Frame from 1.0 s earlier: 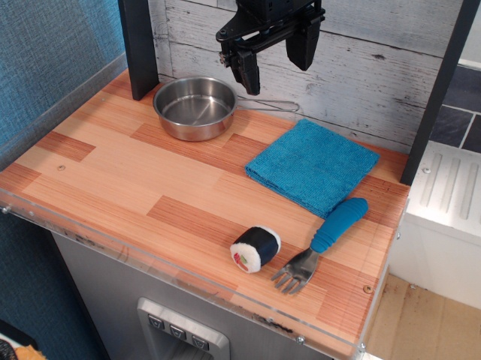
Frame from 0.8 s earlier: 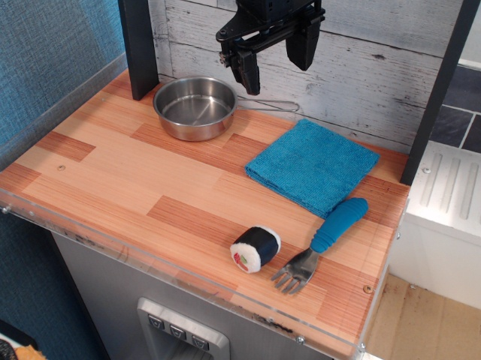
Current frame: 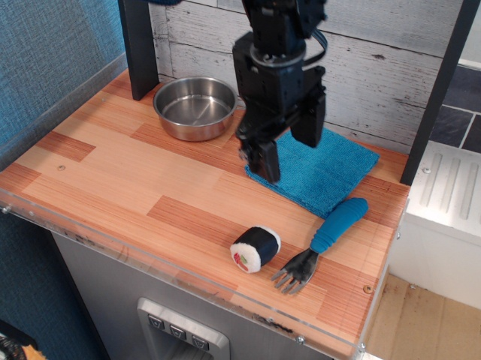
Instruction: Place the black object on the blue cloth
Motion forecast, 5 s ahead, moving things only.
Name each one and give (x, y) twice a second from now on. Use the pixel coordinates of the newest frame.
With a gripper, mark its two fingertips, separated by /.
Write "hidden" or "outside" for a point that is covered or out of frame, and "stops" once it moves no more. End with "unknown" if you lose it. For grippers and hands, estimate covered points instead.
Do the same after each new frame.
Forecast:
black and white toy sushi roll: (256, 249) (256, 249) (256, 249) (256, 257) (258, 263) (253, 258) (263, 210) (304, 156) (327, 157) (324, 162) (322, 163)
black robot gripper: (273, 181)/(313, 146) (264, 233)/(311, 195) (242, 262)/(293, 234) (239, 275)/(290, 249) (241, 281)/(283, 261) (237, 275)/(274, 256) (247, 227)/(283, 207) (290, 172)/(323, 154) (315, 172)/(346, 156) (312, 178)/(344, 163) (306, 186)/(346, 168)

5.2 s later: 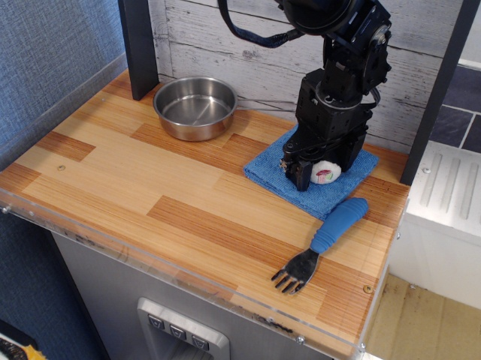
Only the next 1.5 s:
black robot gripper: (303, 190)/(346, 170) (307, 164)/(351, 142) (311, 133)/(357, 105) (308, 112)/(357, 79)

